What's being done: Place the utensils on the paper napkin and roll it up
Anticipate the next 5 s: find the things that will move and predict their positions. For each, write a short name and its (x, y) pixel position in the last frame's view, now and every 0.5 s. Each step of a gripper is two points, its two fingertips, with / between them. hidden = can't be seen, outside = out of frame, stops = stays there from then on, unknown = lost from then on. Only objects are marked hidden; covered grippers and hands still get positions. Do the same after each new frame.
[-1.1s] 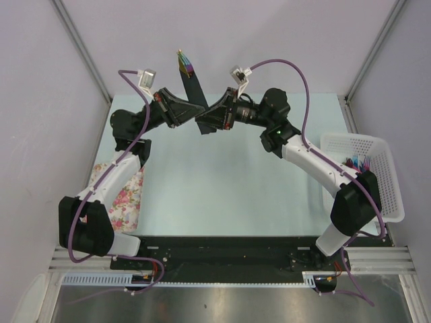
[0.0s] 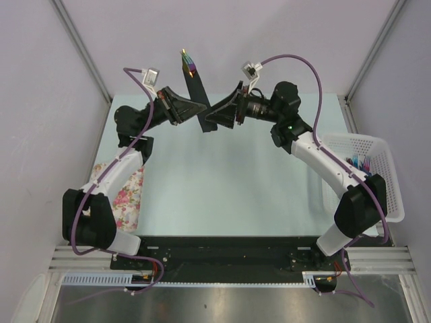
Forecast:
dark napkin roll with utensils: (198, 92) (198, 92) (203, 91) (239, 93) (306, 116) (342, 153) (338, 172) (331, 175) stops
robot's left gripper: (206, 105)/(206, 105) (206, 104)/(206, 104) (208, 104)/(208, 106) (208, 104)/(212, 112) (217, 115)/(222, 128) (217, 121)/(222, 133) (215, 122)/(220, 133) (210, 122)/(216, 131) (209, 119)/(215, 126) stops
robot's right gripper: (206, 117)/(209, 109) (201, 117)/(201, 116) (204, 117)/(204, 117) (236, 112)/(236, 112) (312, 137)/(312, 137) (343, 172)/(343, 172) (341, 188)/(341, 188) (330, 188)/(330, 188) (327, 187)/(328, 187) (326, 185)/(331, 191) (328, 186)/(338, 193)

